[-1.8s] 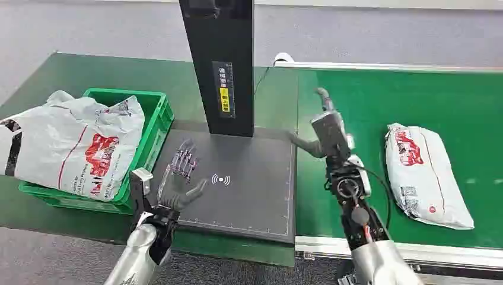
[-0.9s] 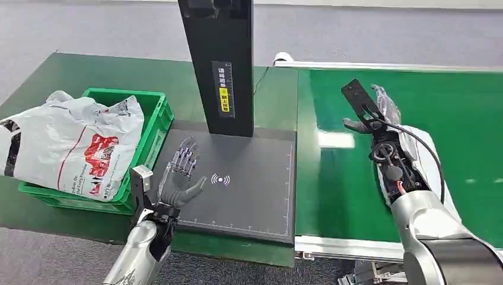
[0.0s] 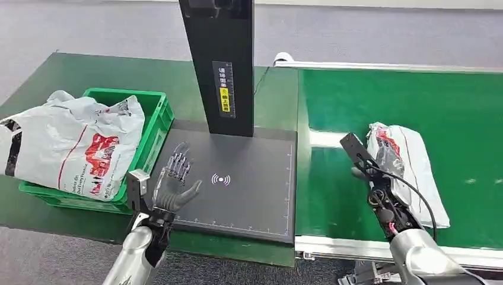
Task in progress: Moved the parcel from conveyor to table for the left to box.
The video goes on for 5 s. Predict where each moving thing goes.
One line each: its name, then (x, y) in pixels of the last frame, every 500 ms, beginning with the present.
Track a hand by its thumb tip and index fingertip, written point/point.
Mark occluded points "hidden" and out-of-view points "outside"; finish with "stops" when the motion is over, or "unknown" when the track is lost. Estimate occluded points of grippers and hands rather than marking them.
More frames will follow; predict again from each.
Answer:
white parcel bag with red print: (405, 176) (399, 175) (390, 174) (374, 171) (363, 168) (366, 160) (369, 108) (274, 147) (226, 176) (226, 170) (225, 168)
left robot hand: (200, 181)/(186, 143) (196, 184)/(182, 146) (199, 185)/(185, 146) (205, 183)/(191, 145) (203, 184)/(188, 148) (197, 189)/(180, 152) (176, 176)/(143, 137) (160, 167)/(117, 125) (161, 165)/(118, 123) (166, 165)/(126, 121) (170, 165)/(132, 122)
right robot hand: (352, 170)/(377, 138) (360, 183)/(393, 156) (356, 198)/(382, 169) (345, 202)/(365, 172) (344, 191)/(355, 167) (351, 173)/(360, 151) (352, 144)/(365, 126) (281, 188)/(284, 168) (243, 211)/(237, 190) (238, 204)/(230, 185) (234, 199)/(227, 170)

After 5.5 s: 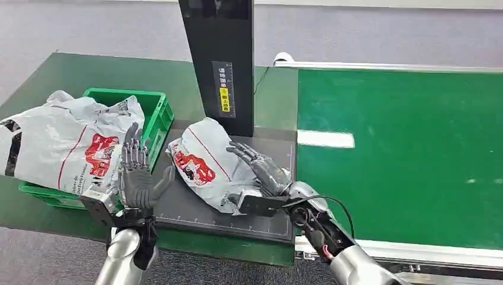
white parcel bag with red print: (225, 171) (225, 171) (225, 171) (224, 170) (222, 169) (201, 155) (141, 135) (110, 125) (79, 115) (91, 125) (96, 128)
left robot hand: (172, 167)/(135, 124) (179, 171)/(147, 124) (229, 181)/(214, 131) (226, 181)/(225, 143) (223, 181)/(236, 155) (209, 175)/(215, 141) (163, 154)/(160, 120) (135, 132)/(126, 104) (106, 110)/(93, 88) (120, 128)/(111, 106) (136, 140)/(123, 108)
right robot hand: (229, 198)/(228, 147) (250, 181)/(255, 125) (288, 165)/(307, 102) (297, 162)/(320, 100) (307, 159)/(333, 99) (321, 162)/(351, 103) (335, 174)/(368, 116) (334, 174)/(367, 115) (332, 174)/(367, 115) (335, 177)/(370, 119) (330, 177)/(365, 118)

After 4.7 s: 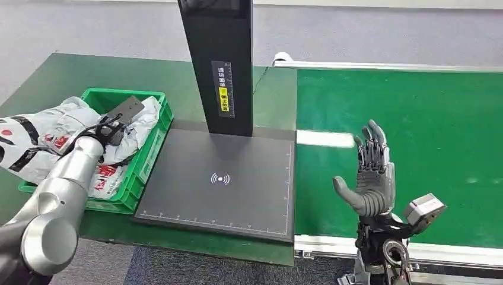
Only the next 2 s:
left robot hand: (126, 135)/(118, 113) (143, 144)/(126, 104) (160, 152)/(135, 96) (177, 160)/(143, 88) (227, 176)/(215, 135)
right robot hand: (336, 179)/(371, 120) (326, 175)/(361, 117) (317, 171)/(352, 114) (308, 168)/(342, 110) (274, 171)/(295, 130)

